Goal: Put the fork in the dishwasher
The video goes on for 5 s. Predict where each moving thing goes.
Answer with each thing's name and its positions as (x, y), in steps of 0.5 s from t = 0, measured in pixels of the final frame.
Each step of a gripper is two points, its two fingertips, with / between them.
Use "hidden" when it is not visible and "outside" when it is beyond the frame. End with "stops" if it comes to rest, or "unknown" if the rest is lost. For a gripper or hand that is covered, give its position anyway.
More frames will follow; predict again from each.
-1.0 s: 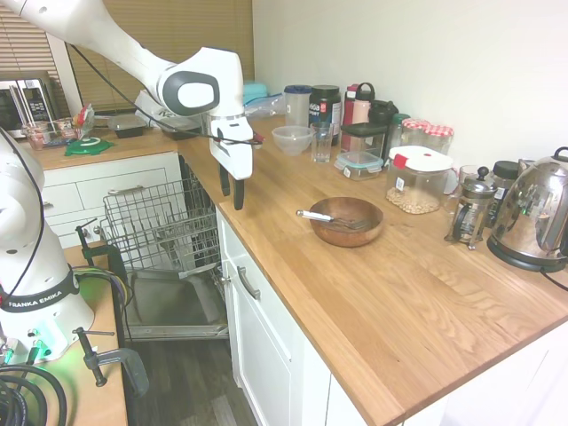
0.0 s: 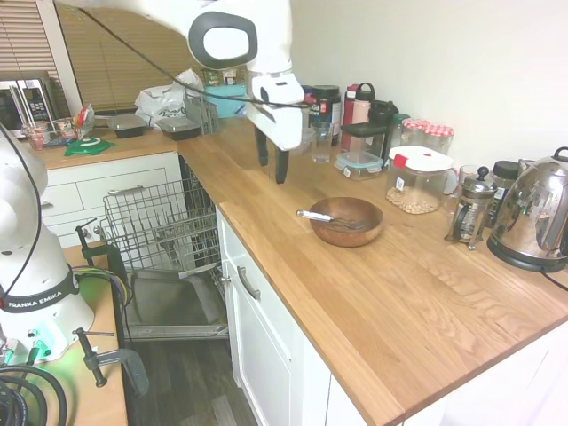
white-handled fork: (331, 220) (331, 220) (331, 220) (331, 220) (331, 220) (335, 216) (339, 212) (335, 201) (302, 164) (240, 141) (175, 145)
gripper: (275, 179)/(261, 163) (309, 204)/(295, 185) (308, 223)/(295, 202) (308, 227)/(296, 206) (315, 222)/(305, 203) (313, 222)/(307, 211) (312, 217)/(311, 214) (315, 206)/(314, 205) (283, 175)/(283, 174) (215, 148)/(214, 148) (157, 157)/(157, 157)

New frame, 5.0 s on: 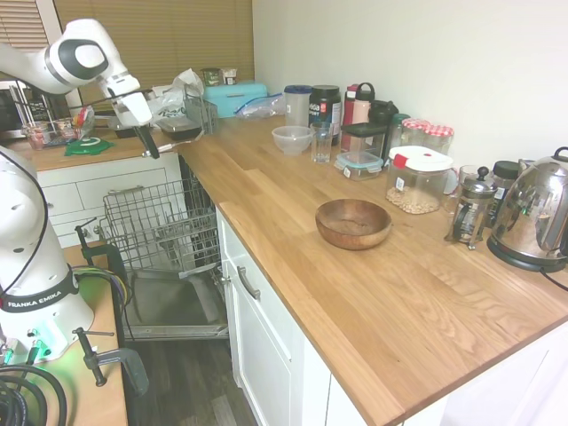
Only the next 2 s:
white-handled fork: (175, 145) (162, 177) (160, 208) (163, 227) (166, 234)
gripper: (157, 157)/(157, 157) (148, 184)/(148, 184) (142, 215)/(141, 215) (157, 230)/(157, 230) (158, 217)/(156, 218)

